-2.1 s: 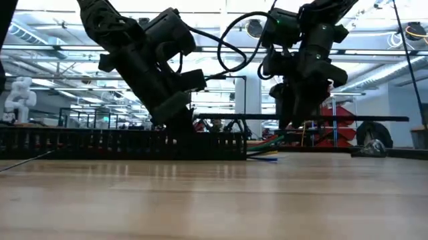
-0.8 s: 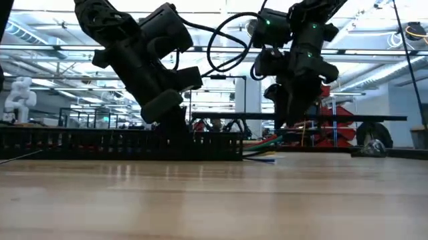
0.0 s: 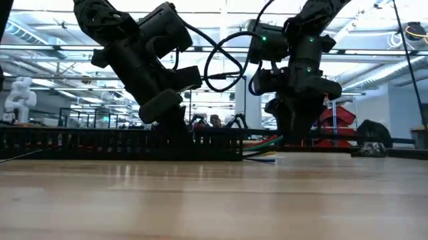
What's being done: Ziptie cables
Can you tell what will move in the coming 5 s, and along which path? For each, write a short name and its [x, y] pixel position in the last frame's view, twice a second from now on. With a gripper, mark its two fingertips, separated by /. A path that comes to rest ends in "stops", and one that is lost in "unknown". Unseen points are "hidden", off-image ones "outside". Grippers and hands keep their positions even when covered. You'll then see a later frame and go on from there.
long black duct cover: [304, 135] [300, 139] [298, 141] [300, 139] [303, 136] [306, 135] [302, 135] [297, 135] stops
multicolored cable bundle: [146, 147] [146, 147] [146, 147] [146, 147] [146, 147] [146, 147] [146, 147] [145, 147] [145, 147] [149, 147] [154, 147]
curved black zip tie: [15, 158] [15, 158] [15, 158] [15, 158] [14, 157] [14, 157] [13, 157] [12, 156] [12, 156] [18, 159] [25, 162]
straight black zip tie: hidden hidden hidden hidden hidden hidden [169, 95] [168, 95] [168, 95] [173, 95] [179, 94]
left gripper: [183, 151]/[188, 145] [183, 151]/[188, 145] [183, 151]/[188, 145] [183, 152]/[188, 146] [182, 152]/[187, 146] [182, 152]/[188, 146] [194, 133]/[198, 130] [180, 129]/[187, 127] [145, 143]/[158, 138] [142, 149]/[156, 143] [146, 153]/[160, 146]
right gripper: [292, 145]/[282, 144] [291, 145]/[280, 143] [273, 120]/[262, 122] [248, 112]/[240, 115] [227, 125]/[223, 125] [215, 131]/[213, 129] [210, 131]/[208, 130] [209, 131]/[206, 130] [209, 131]/[206, 130] [202, 118]/[200, 117] [195, 102]/[192, 100]

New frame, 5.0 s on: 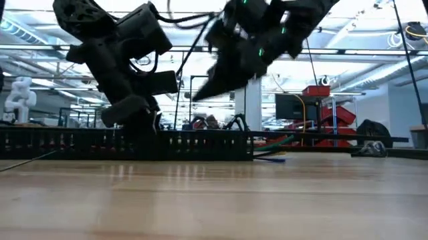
black slotted cable duct: [119, 145] [123, 145] [132, 145] [140, 145] [141, 145] [139, 145] [138, 145] [143, 145] [152, 145] stops
long black duct cover: [296, 135] [299, 135] [299, 135] [299, 135] [297, 134] [296, 134] [294, 134] [289, 134] [287, 134] [276, 133] [274, 133]
multicolored cable bundle: [154, 147] [160, 147] [169, 147] [178, 147] [178, 147] [177, 147] [177, 147] [182, 147] [191, 147] stops
curved black zip tie: [25, 162] [29, 163] [38, 165] [43, 167] [42, 166] [41, 165] [40, 165] [44, 170] [48, 173] [51, 172] [52, 171]
straight black zip tie: [179, 94] [183, 94] [191, 94] [197, 94] [198, 94] [196, 94] [195, 94] [195, 94] [198, 93] [192, 93] [193, 93]
left gripper: [146, 153]/[160, 146] [153, 154]/[165, 147] [165, 154]/[174, 147] [173, 153]/[182, 147] [174, 150]/[182, 144] [170, 140]/[177, 136] [121, 151]/[137, 145] [124, 152]/[140, 145] [133, 153]/[148, 147] [145, 148]/[157, 142] [153, 137]/[161, 133]
right gripper: [195, 102]/[192, 100] [219, 115]/[216, 113] [204, 127]/[201, 125] [217, 118]/[215, 116] [202, 129]/[200, 128] [195, 130]/[193, 129] [192, 130]/[189, 128] [192, 124]/[190, 122] [200, 122]/[197, 120] [184, 129]/[181, 127] [181, 129]/[179, 126]

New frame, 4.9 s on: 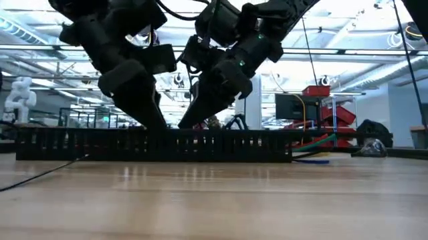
black slotted cable duct: [154, 145] [150, 145] [146, 145] [163, 145] [169, 145] [171, 145] [170, 145] [170, 145] [176, 145] [184, 145] [189, 145]
long black duct cover: [274, 133] [274, 133] [273, 133] [263, 133] [256, 133] [249, 133] [247, 133] [243, 132] [218, 132] [220, 132] [226, 132]
multicolored cable bundle: [193, 147] [191, 147] [187, 147] [202, 147] [208, 147] [211, 147] [210, 147] [209, 147] [214, 147] [220, 147] [226, 147]
curved black zip tie: [52, 171] [50, 173] [53, 177] [70, 181] [73, 182] [73, 182] [77, 182] [85, 182] [104, 181] [130, 178] [128, 179]
straight black zip tie: [193, 93] [193, 93] [193, 93] [203, 94] [198, 95] [186, 97] [190, 97] [204, 97] [215, 97] [220, 97] [224, 97]
left gripper: [161, 137]/[168, 133] [120, 139]/[132, 134] [91, 153]/[108, 144] [111, 154]/[124, 146] [116, 155]/[129, 146] [123, 145]/[133, 138] [117, 135]/[125, 130] [80, 148]/[97, 140] [67, 155]/[86, 146] [79, 155]/[96, 147] [83, 155]/[99, 147]
right gripper: [181, 129]/[179, 126] [181, 129]/[179, 126] [180, 129]/[177, 126] [177, 105]/[174, 102] [190, 119]/[187, 117] [168, 128]/[165, 126] [164, 129]/[162, 126] [159, 129]/[156, 126] [156, 120]/[153, 117] [164, 107]/[160, 104] [158, 125]/[155, 122]

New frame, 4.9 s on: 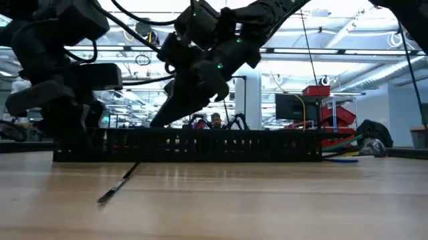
black slotted cable duct: [187, 145] [194, 145] [195, 145] [199, 145] [196, 145] [194, 145] [197, 145] [197, 145] [192, 145] [190, 145] [186, 145]
long black duct cover: [225, 132] [229, 132] [229, 132] [232, 132] [229, 132] [226, 132] [228, 132] [227, 132] [223, 132] [218, 132] [210, 132]
multicolored cable bundle: [225, 147] [229, 147] [233, 147] [235, 147] [231, 147] [229, 147] [232, 147] [232, 147] [228, 147] [224, 147] [218, 147]
curved black zip tie: [124, 179] [142, 177] [134, 177] [147, 177] [149, 177] [149, 177] [156, 177] [150, 177] [143, 177] [148, 176] [151, 173]
left gripper: [80, 155]/[98, 147] [92, 155]/[106, 147] [90, 155]/[106, 147] [99, 154]/[114, 145] [124, 142]/[136, 135] [125, 149]/[137, 142] [121, 153]/[134, 146] [112, 155]/[127, 147] [103, 154]/[119, 146] [105, 154]/[119, 146] [98, 154]/[112, 146]
right gripper: [153, 128]/[150, 125] [179, 113]/[176, 110] [155, 129]/[152, 126] [176, 129]/[174, 126] [185, 129]/[182, 126] [172, 129]/[169, 126] [166, 121]/[163, 118] [177, 117]/[175, 114] [173, 129]/[170, 126] [170, 129]/[168, 126] [166, 129]/[163, 126]

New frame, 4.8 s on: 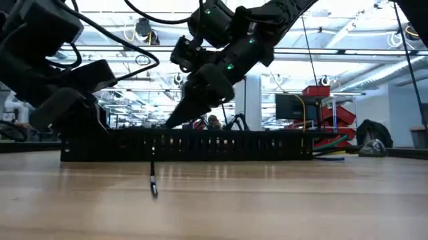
black slotted cable duct: [187, 145] [185, 145] [183, 145] [183, 145] [190, 145] [195, 145] [197, 145] [198, 145] [200, 145] stops
long black duct cover: [211, 132] [208, 132] [206, 132] [204, 131] [208, 131] [209, 131] [207, 131] [204, 131] stops
multicolored cable bundle: [219, 147] [217, 147] [215, 147] [214, 147] [221, 147] [226, 147] [227, 147] stops
curved black zip tie: [152, 173] [150, 172] [147, 171] [142, 171] [151, 171] [162, 171] [168, 170] [172, 170] [175, 169] stops
straight black zip tie: [222, 97] [221, 97] [219, 97] [219, 97] [224, 97] [227, 97] [228, 97] stops
left gripper: [102, 154]/[116, 146] [92, 154]/[106, 145] [82, 154]/[97, 145] [77, 153]/[90, 145] [88, 153]/[99, 146] [96, 154]/[106, 147] [96, 154]/[105, 146] [93, 154]/[103, 144] [91, 154]/[100, 144] [87, 159]/[98, 148] [89, 159]/[100, 148]
right gripper: [167, 129]/[165, 126] [165, 129]/[162, 126] [162, 129]/[159, 126] [160, 129]/[158, 126] [157, 129]/[155, 126] [146, 128]/[143, 125] [145, 128]/[142, 125] [146, 128]/[144, 125] [148, 128]/[145, 125] [148, 129]/[145, 125] [142, 128]/[140, 125]

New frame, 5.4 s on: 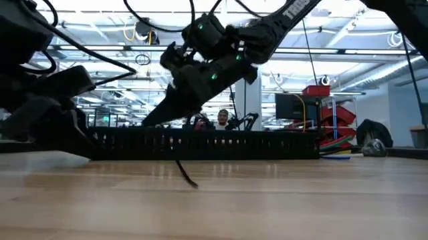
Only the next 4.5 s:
left gripper: [92, 159]/[102, 148] [45, 145]/[59, 141] [109, 31]/[108, 17] [96, 49]/[95, 36] [102, 57]/[101, 41] [101, 68]/[101, 54] [101, 79]/[100, 67] [101, 84]/[100, 72] stops
right gripper: [144, 127]/[142, 123] [195, 63]/[192, 59] [275, 12]/[273, 7] [327, 45]/[329, 35] [322, 59]/[326, 49] [322, 66]/[327, 55] [322, 73]/[327, 62] stops

